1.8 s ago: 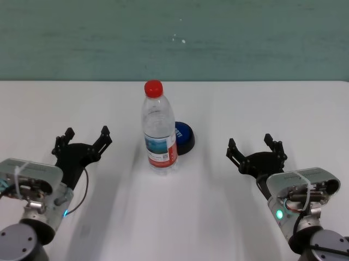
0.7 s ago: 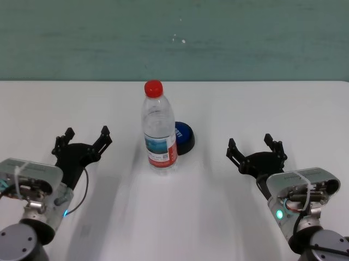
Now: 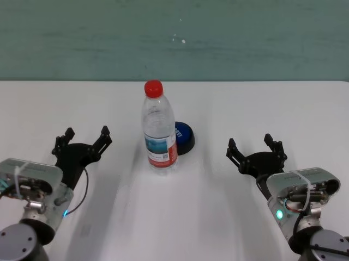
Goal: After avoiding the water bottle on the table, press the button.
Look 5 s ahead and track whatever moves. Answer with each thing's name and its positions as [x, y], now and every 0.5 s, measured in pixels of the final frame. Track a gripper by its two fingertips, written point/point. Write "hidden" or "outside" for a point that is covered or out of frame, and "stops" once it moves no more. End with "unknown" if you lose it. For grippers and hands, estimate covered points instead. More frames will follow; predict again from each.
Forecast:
robot's left gripper: [62, 123]/[97, 128] [62, 126]/[97, 131] [58, 131]/[94, 137] [54, 134]/[90, 142] [58, 139]/[95, 148] [69, 139]/[106, 151] [78, 140]/[114, 153] [85, 142]/[121, 156] [94, 145]/[129, 160] [102, 145]/[136, 161] [109, 144]/[143, 160]

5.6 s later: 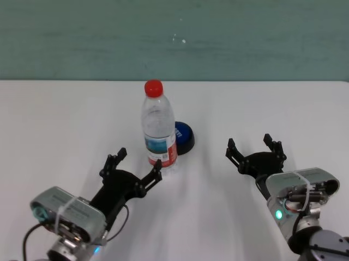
robot's left gripper: [118, 141]/[152, 156] [122, 137]/[156, 152] [123, 136]/[157, 151] [123, 136]/[156, 151] [120, 136]/[154, 151] [114, 139]/[147, 154] [101, 140]/[135, 155] [87, 135]/[121, 148] [79, 127]/[113, 139] [79, 121]/[113, 133] [81, 117]/[114, 128]

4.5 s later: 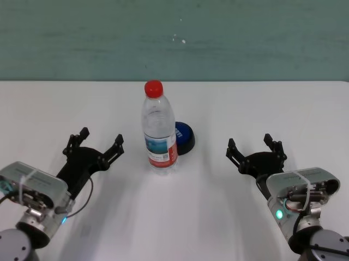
robot's left gripper: [79, 121]/[113, 133] [81, 117]/[114, 128] [86, 111]/[118, 123] [91, 105]/[122, 118] [95, 98]/[126, 110] [99, 91]/[129, 104] [103, 86]/[133, 99] [109, 83]/[138, 96] [112, 82]/[142, 95] [112, 82]/[141, 95] [107, 81]/[136, 94]

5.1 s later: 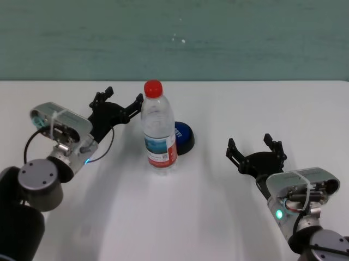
robot's left gripper: [105, 81]/[135, 94] [96, 82]/[126, 93] [80, 85]/[111, 95] [62, 91]/[94, 100] [51, 99]/[84, 107] [48, 107]/[82, 116] [55, 116]/[88, 127] [67, 126]/[100, 139] [75, 132]/[108, 147] stops
robot's right gripper: [229, 136]/[263, 132] [229, 136]/[263, 132] [229, 136]/[263, 132] [229, 136]/[263, 132] [229, 136]/[263, 132] [229, 136]/[263, 132] [229, 136]/[263, 132] [229, 136]/[263, 132] [229, 136]/[263, 132] [229, 135]/[263, 131] [231, 130]/[265, 125]

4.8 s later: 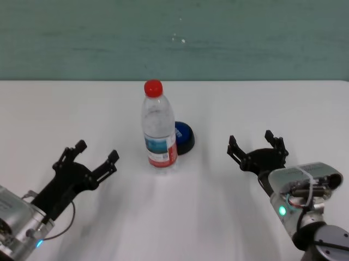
robot's right gripper: [230, 133]/[264, 128] [231, 126]/[265, 120] [228, 118]/[261, 110] [222, 112]/[254, 103] [213, 110]/[243, 100] [206, 108]/[235, 96] [202, 105]/[230, 93] [195, 104]/[224, 92] [190, 104]/[217, 91] [185, 104]/[212, 91] [181, 105]/[207, 92]

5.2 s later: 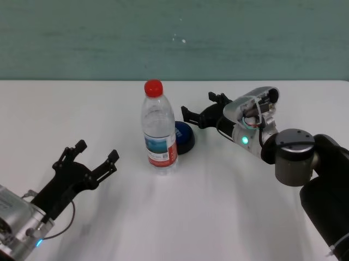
robot's right gripper: [179, 106]/[205, 93] [177, 109]/[203, 96] [176, 113]/[201, 101] [176, 117]/[201, 105] [176, 120]/[201, 108] [177, 119]/[202, 107] [182, 113]/[208, 101] [191, 112]/[218, 100] [199, 114]/[228, 103] [203, 117]/[234, 106] [206, 125]/[238, 114]

